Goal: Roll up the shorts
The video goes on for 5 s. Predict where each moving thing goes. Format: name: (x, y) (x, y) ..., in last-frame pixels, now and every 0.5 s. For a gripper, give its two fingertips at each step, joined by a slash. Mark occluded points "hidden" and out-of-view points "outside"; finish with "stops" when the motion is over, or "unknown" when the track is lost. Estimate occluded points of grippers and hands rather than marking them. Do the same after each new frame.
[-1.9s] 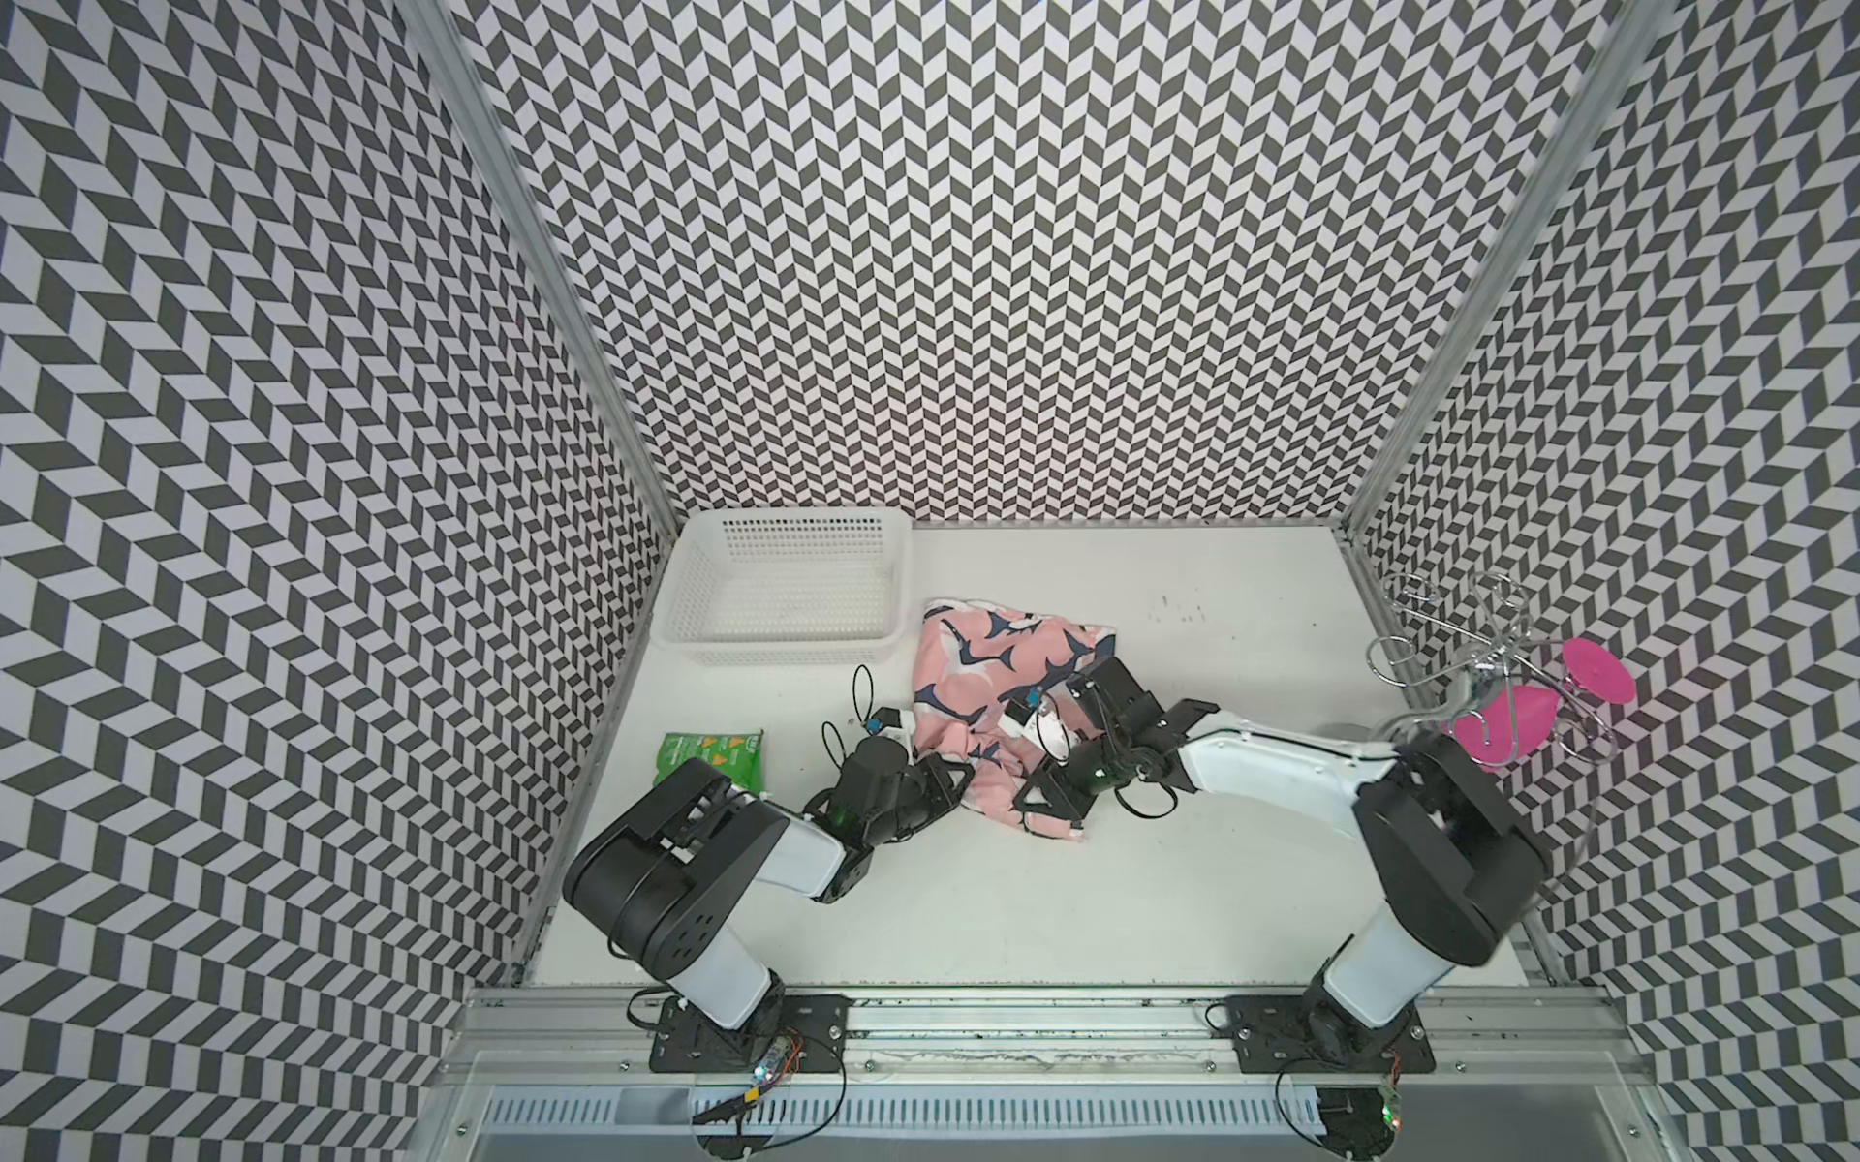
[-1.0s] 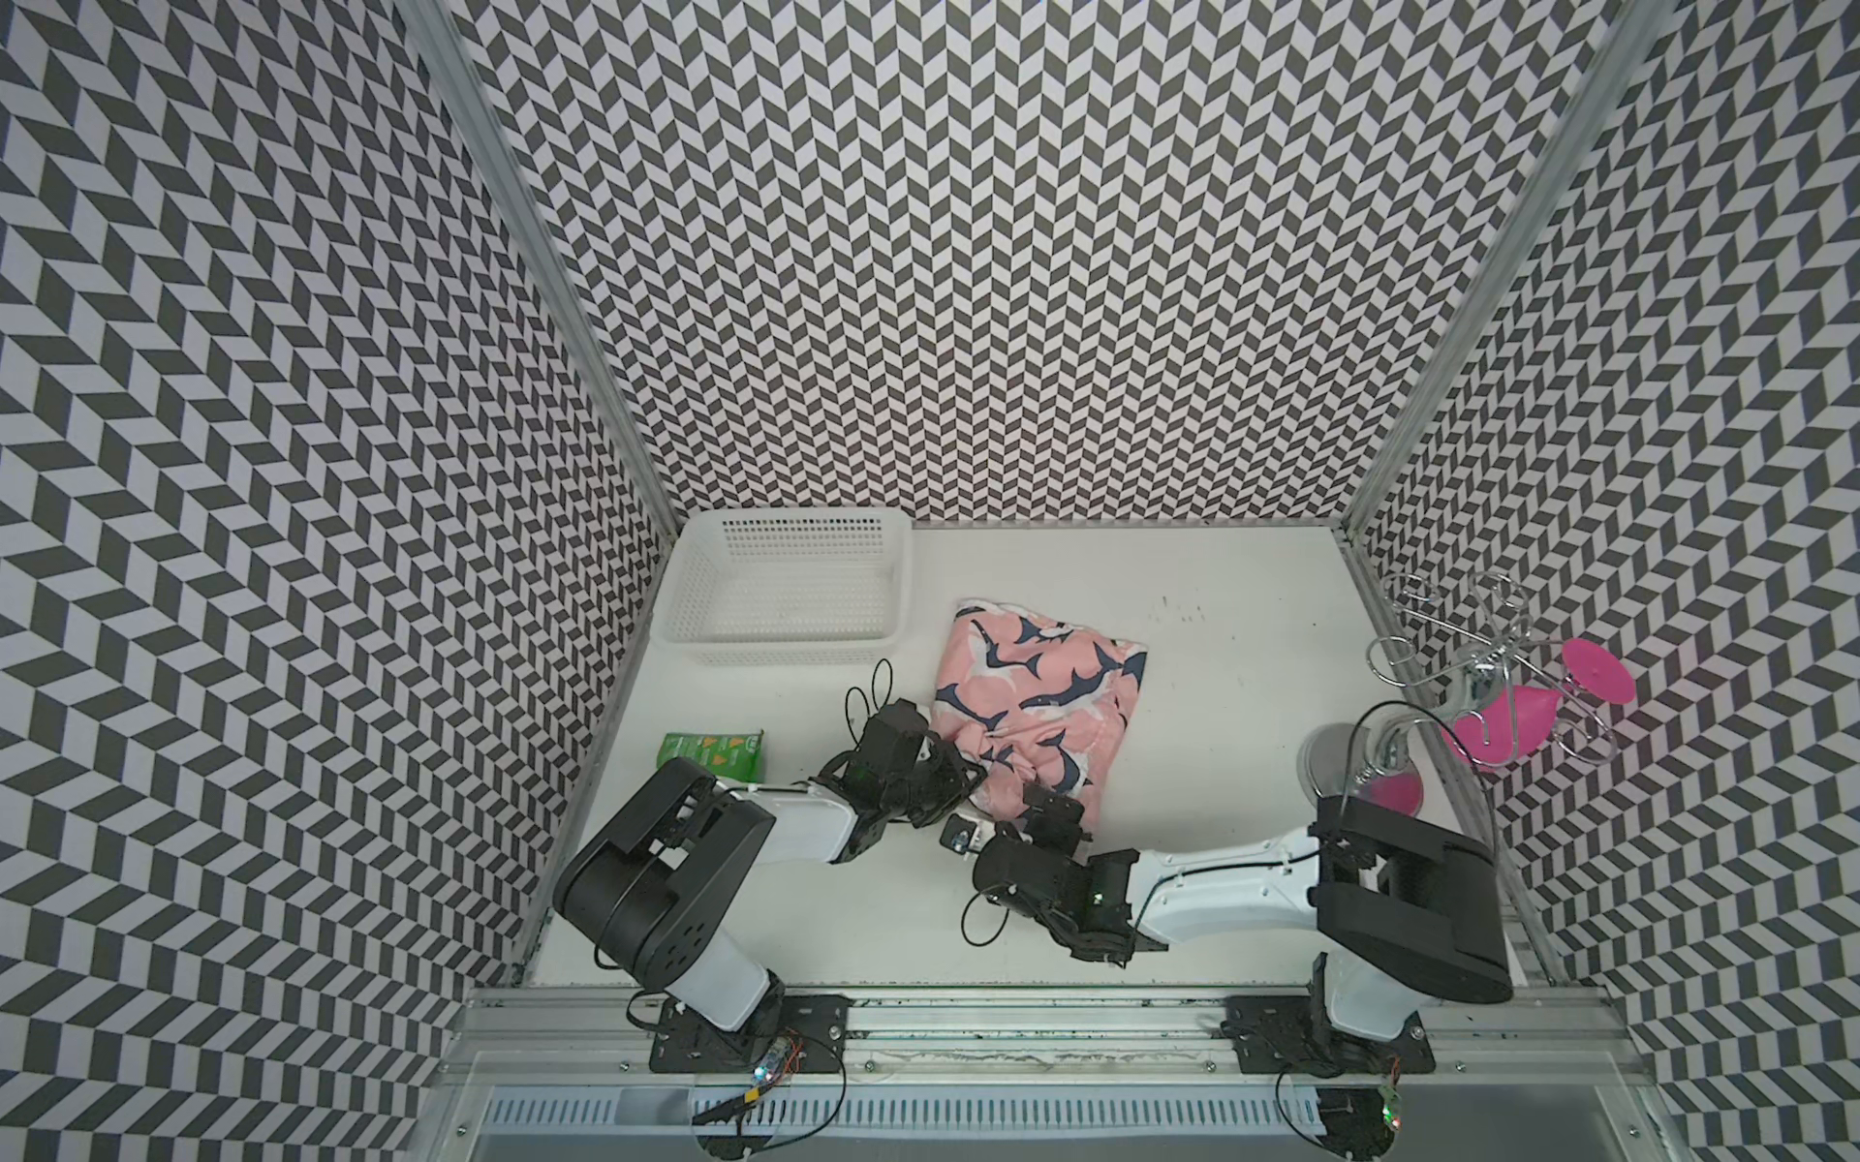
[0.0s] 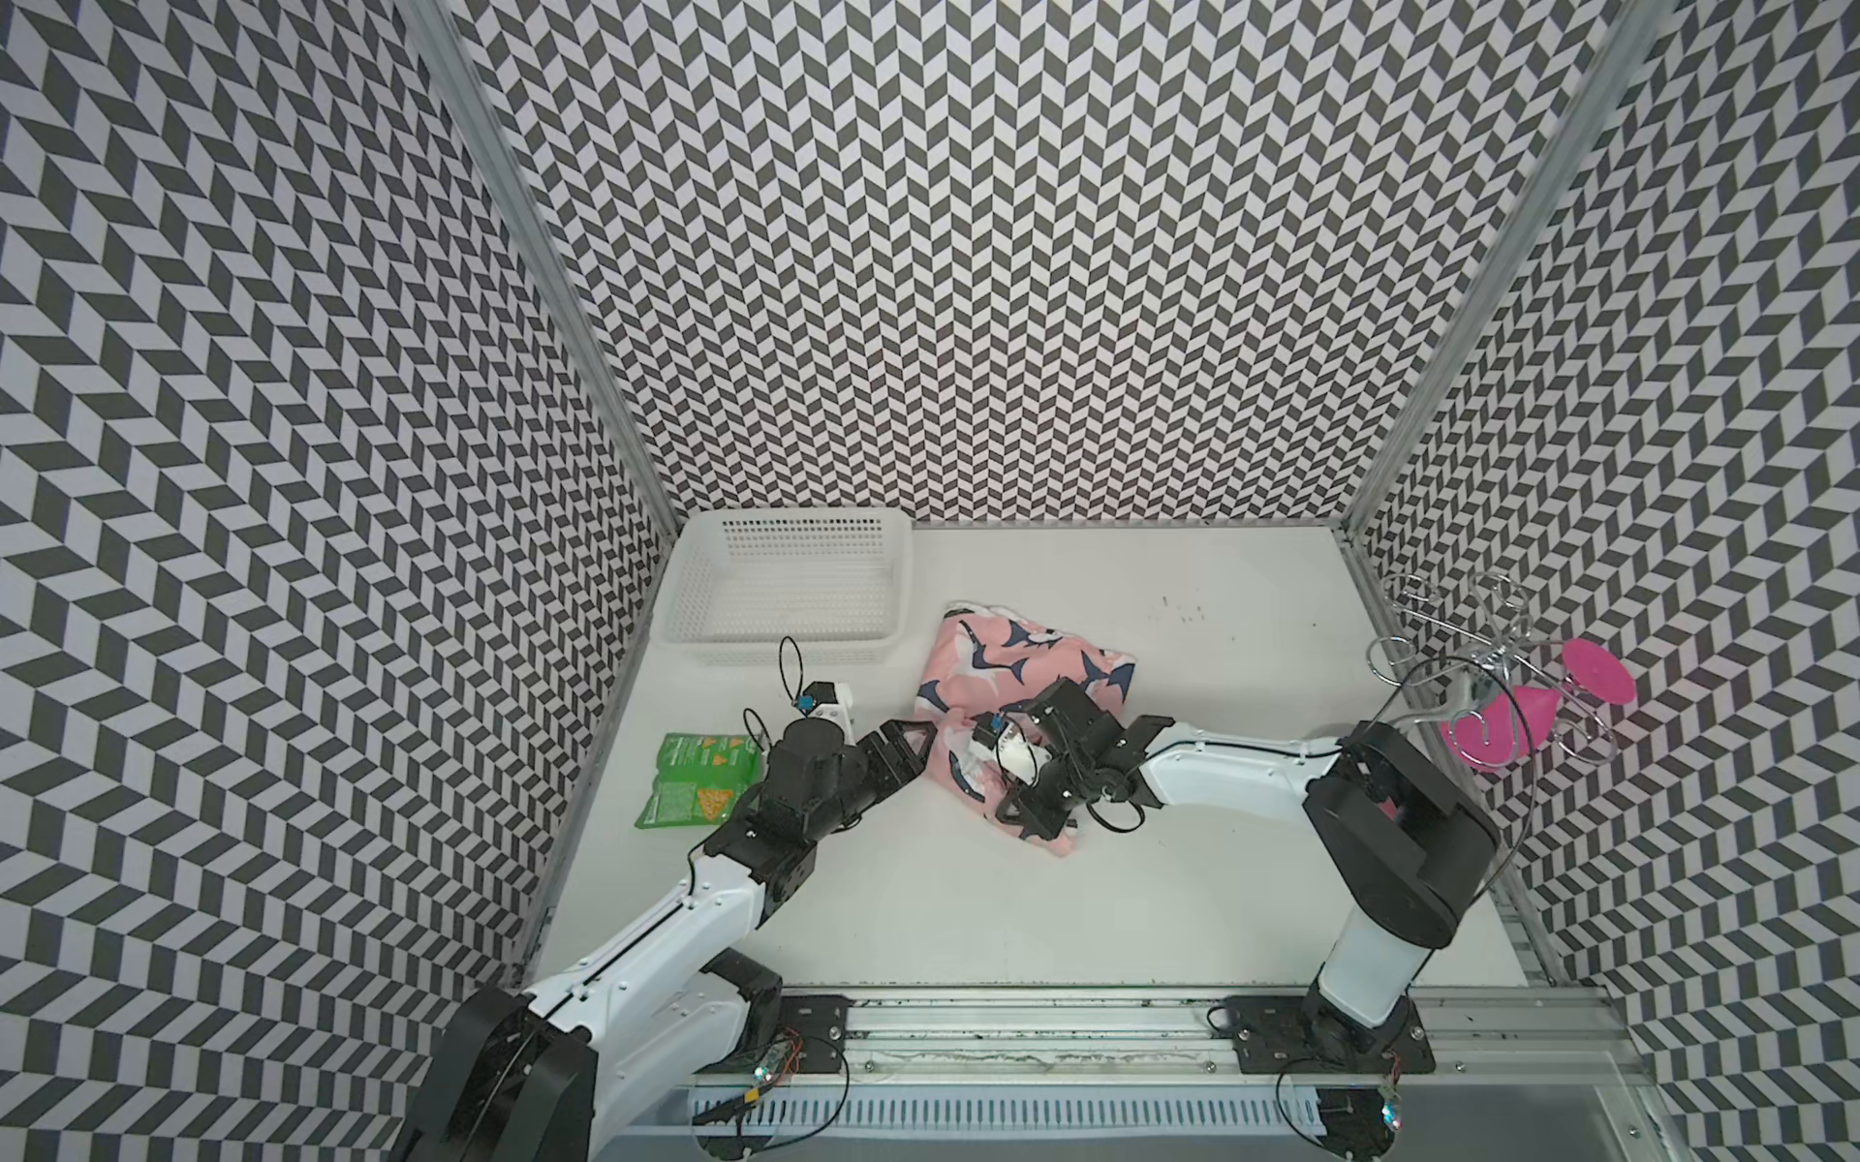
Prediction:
robot's left gripper: (900, 752)/(933, 728) (913, 802)/(949, 780) (941, 771)/(973, 751) (974, 746)/(976, 744) (971, 753)/(974, 751) (975, 755)/(977, 752) (960, 762)/(984, 741) (898, 744)/(929, 718) (918, 785)/(952, 763) (949, 760)/(971, 745) (972, 739)/(974, 737)
robot's right gripper: (998, 818)/(1003, 810) (989, 826)/(993, 822) (991, 820)/(994, 818) (999, 804)/(1024, 777) (1009, 767)/(1050, 732) (1000, 838)/(1039, 784) (1008, 815)/(1013, 808) (995, 825)/(1000, 819) (992, 832)/(996, 830) (995, 827)/(998, 826) (1013, 799)/(1031, 788)

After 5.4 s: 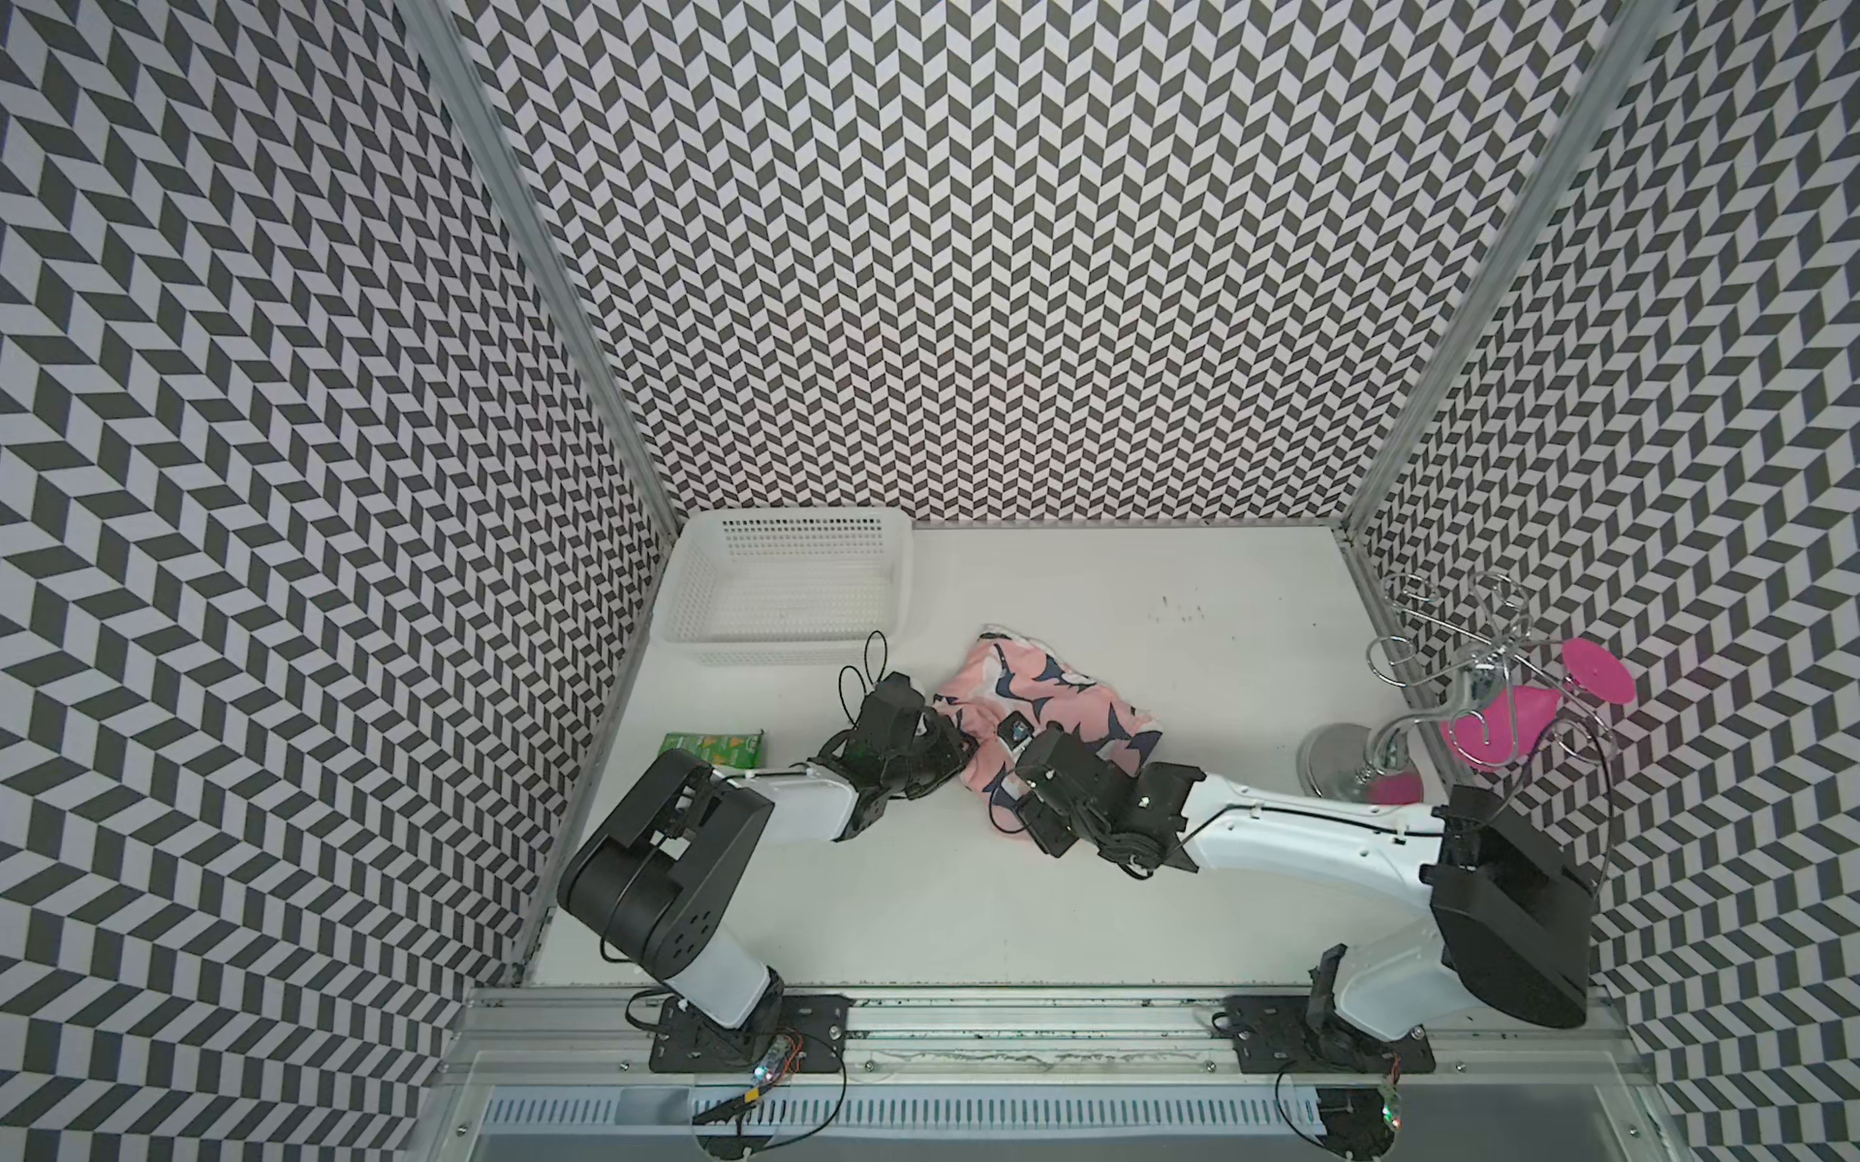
pink patterned shorts: (1040, 720) (1043, 723) (1041, 721) (1023, 729) (1001, 751) (1008, 752) (1015, 750) (1024, 741) (1024, 736) (1014, 746) (1013, 758)
robot's left gripper: (973, 746)/(975, 744) (972, 750)/(975, 748) (974, 750)/(976, 748) (939, 726)/(970, 703) (913, 784)/(948, 762) (947, 762)/(977, 742) (973, 741)/(975, 740) (972, 745)/(973, 745) (972, 748)/(974, 747) (941, 725)/(973, 703) (935, 771)/(970, 752)
robot's right gripper: (1023, 803)/(1059, 770) (986, 833)/(1030, 777) (1000, 822)/(1024, 788) (1006, 798)/(1011, 793) (1001, 818)/(1005, 817) (1006, 817)/(1009, 817) (1018, 792)/(1034, 787) (998, 832)/(1031, 794) (1015, 822)/(1021, 814) stops

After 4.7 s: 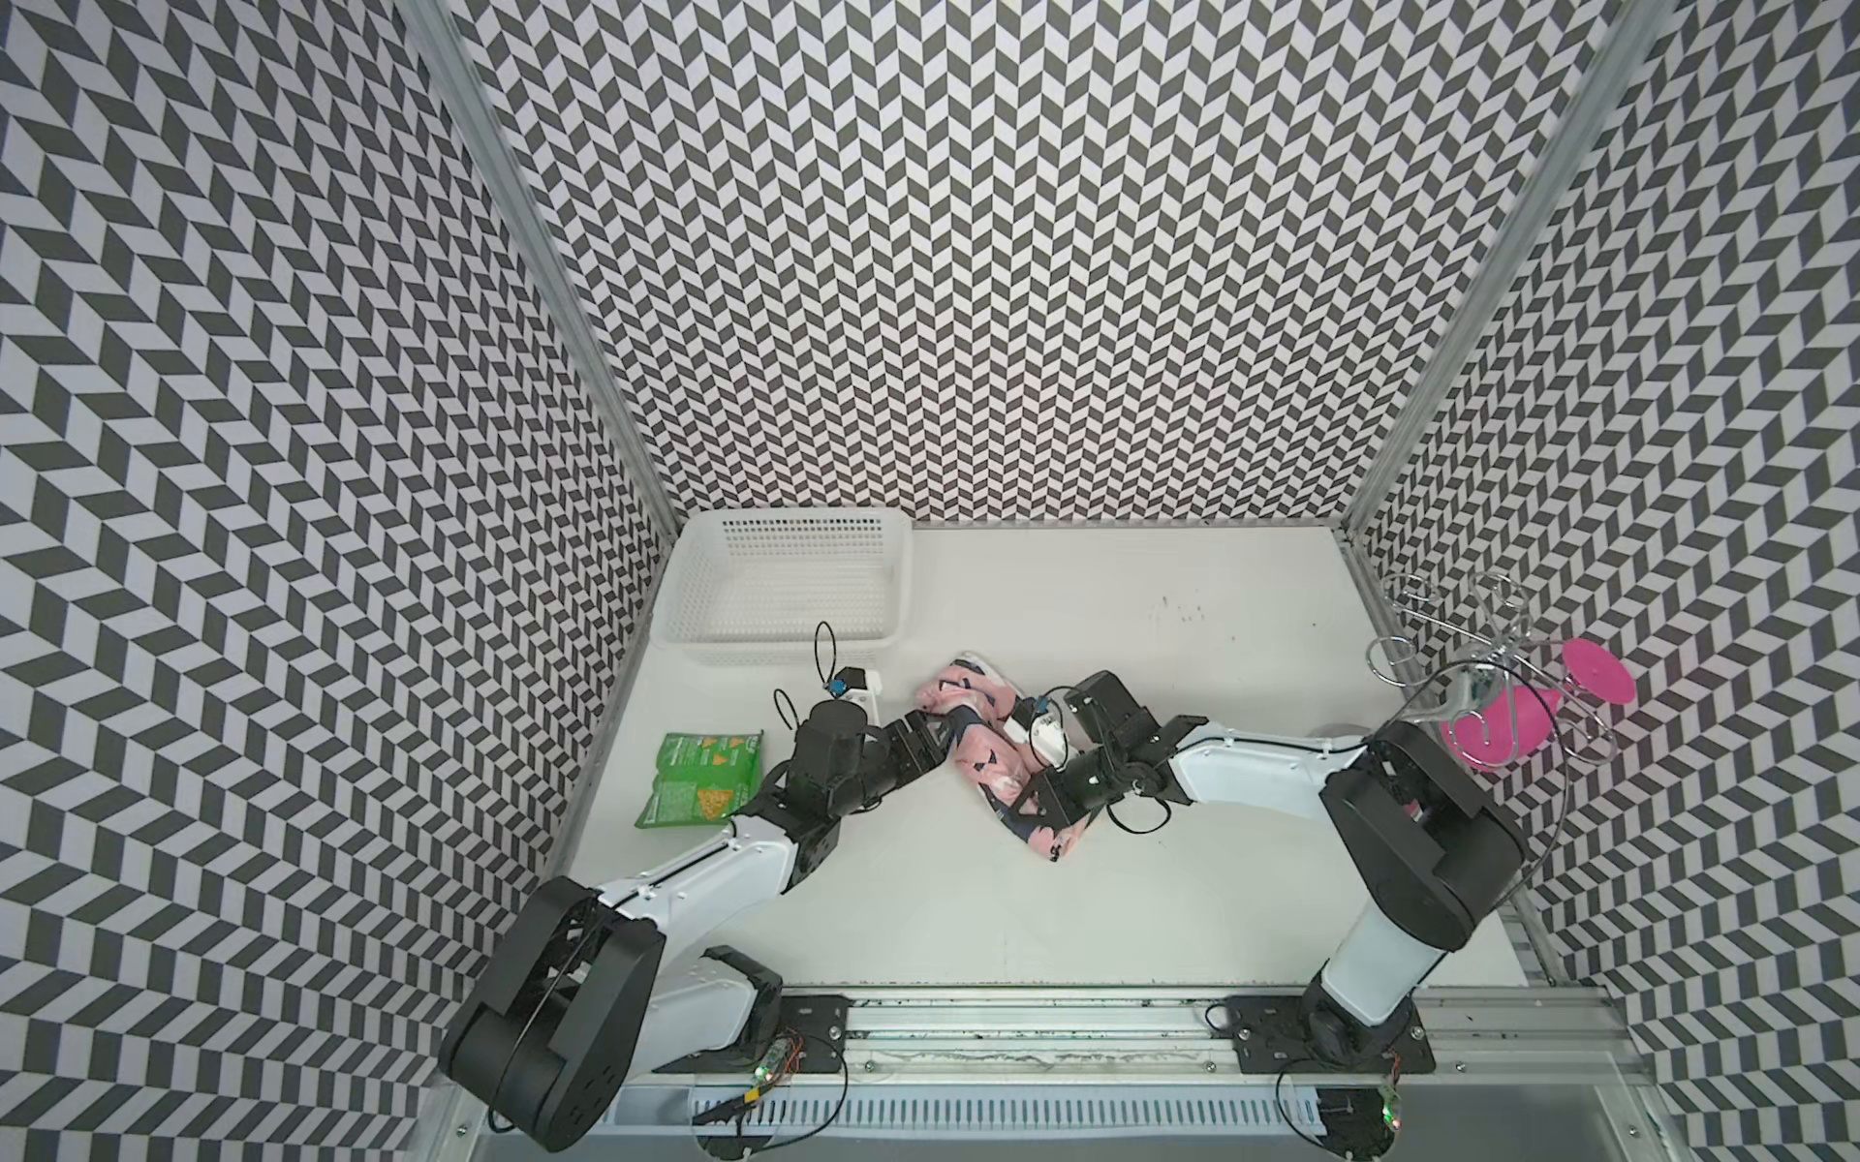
pink patterned shorts: (1008, 752) (1020, 756) (1024, 750) (1021, 741) (1017, 732) (1020, 729) (1026, 744) (1026, 747) (1036, 745) (1028, 727) (992, 677)
robot's left gripper: (925, 741)/(958, 721) (955, 769)/(989, 751) (1001, 741)/(1002, 741) (992, 742)/(994, 740) (992, 744)/(994, 742) (972, 736)/(1002, 714) (959, 747)/(991, 727) (992, 747)/(1020, 728) (1030, 737)/(1036, 732) (1038, 727)/(1044, 725) (984, 675)/(990, 672)
robot's right gripper: (1011, 816)/(1015, 814) (1013, 815)/(1016, 815) (1018, 806)/(1020, 806) (1021, 784)/(1050, 767) (1005, 808)/(1036, 777) (1028, 774)/(1034, 771) (1038, 777)/(1041, 779) (1040, 780)/(1043, 782) (1043, 781)/(1046, 784) (1063, 767)/(1074, 770) (1093, 736)/(1105, 737)

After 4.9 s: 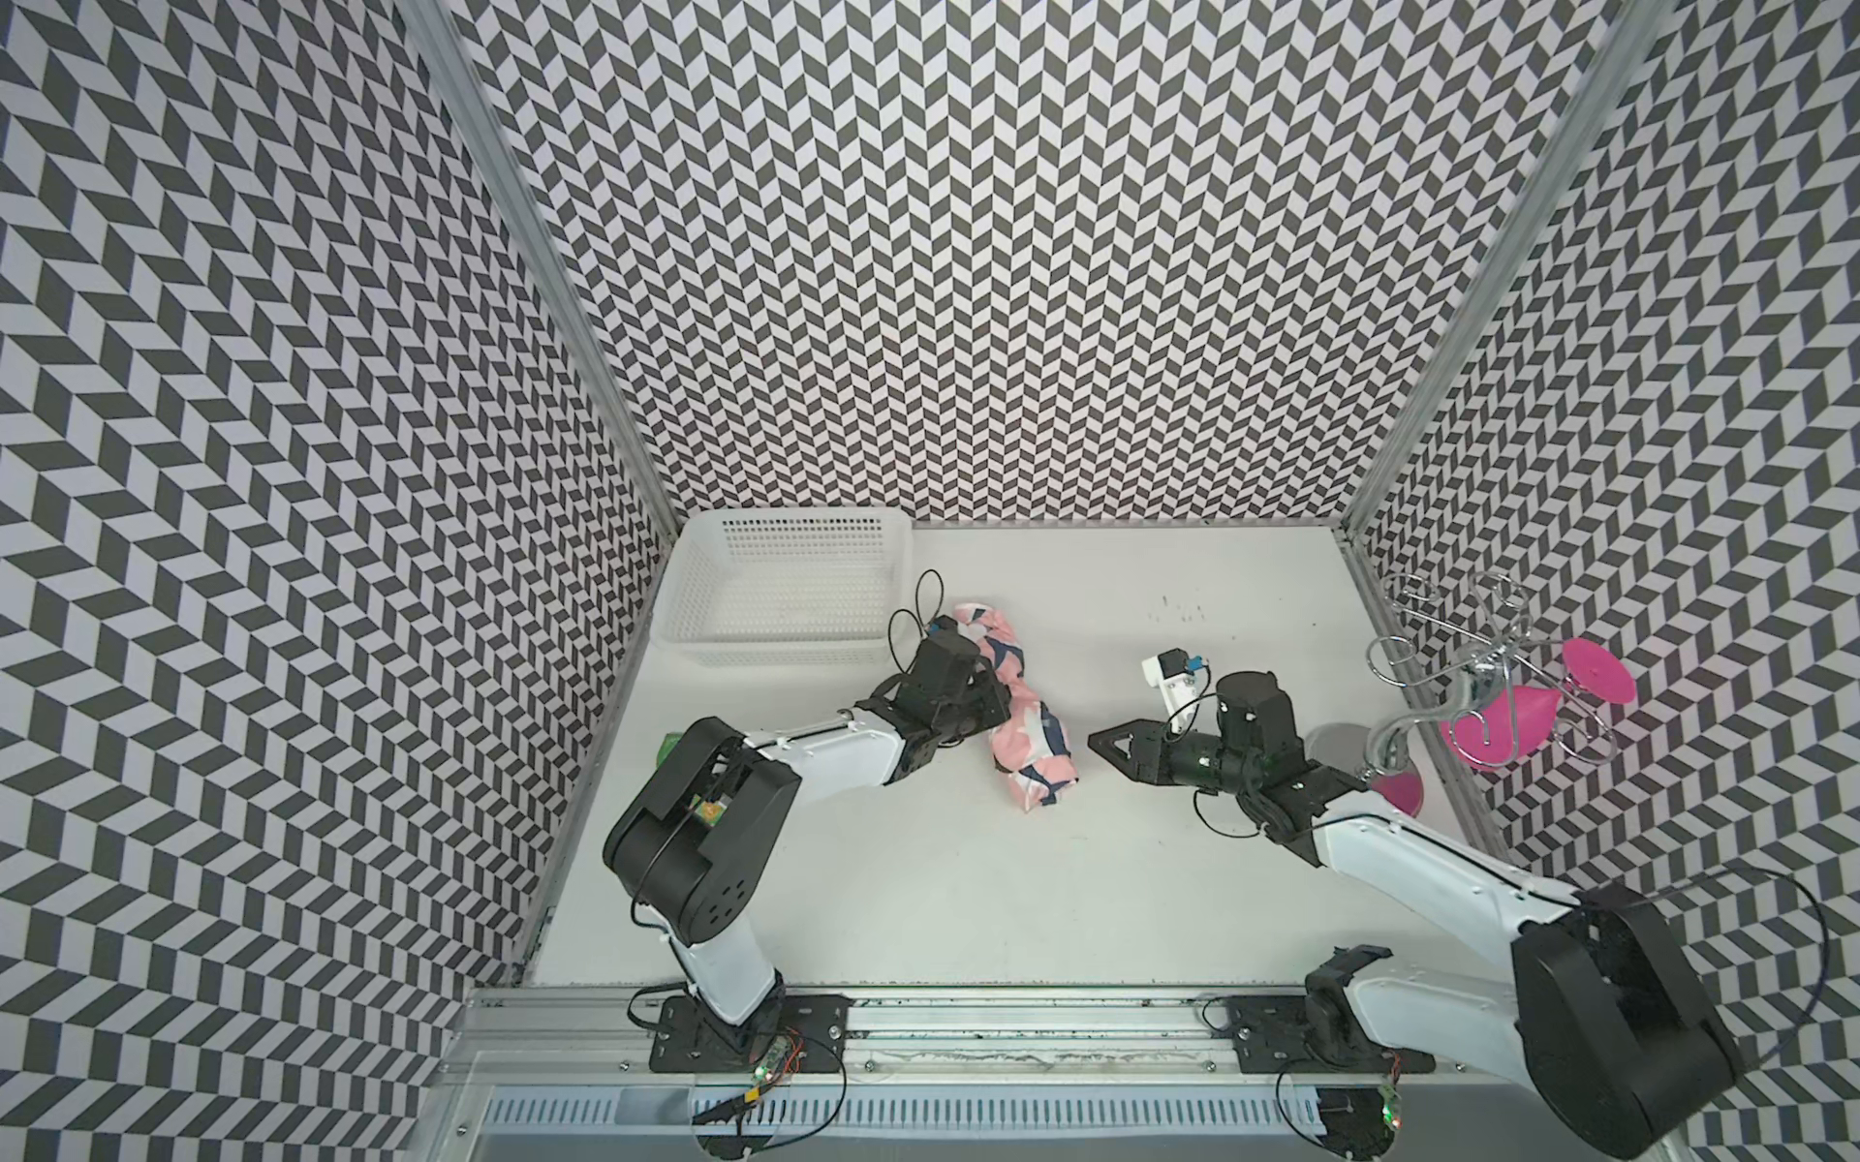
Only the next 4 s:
pink patterned shorts: (1011, 706) (915, 564) (793, 537) (785, 587) (796, 584) (798, 605) stops
robot's left gripper: (1000, 694)/(1007, 692) (904, 559)/(910, 555) (793, 538)/(796, 532) (775, 584)/(777, 578) (785, 583)/(789, 564) (775, 603)/(788, 554) (756, 547)/(773, 500) (834, 605)/(890, 569) (731, 652)/(804, 634)
robot's right gripper: (1089, 740)/(1101, 741) (1095, 741)/(1109, 742) (1100, 738)/(1113, 739) (1105, 734)/(1119, 735) (1110, 716)/(1125, 717) (1112, 713)/(1126, 713) (1104, 708)/(1117, 709) (1097, 664)/(1147, 664) (1227, 646)/(1305, 663)

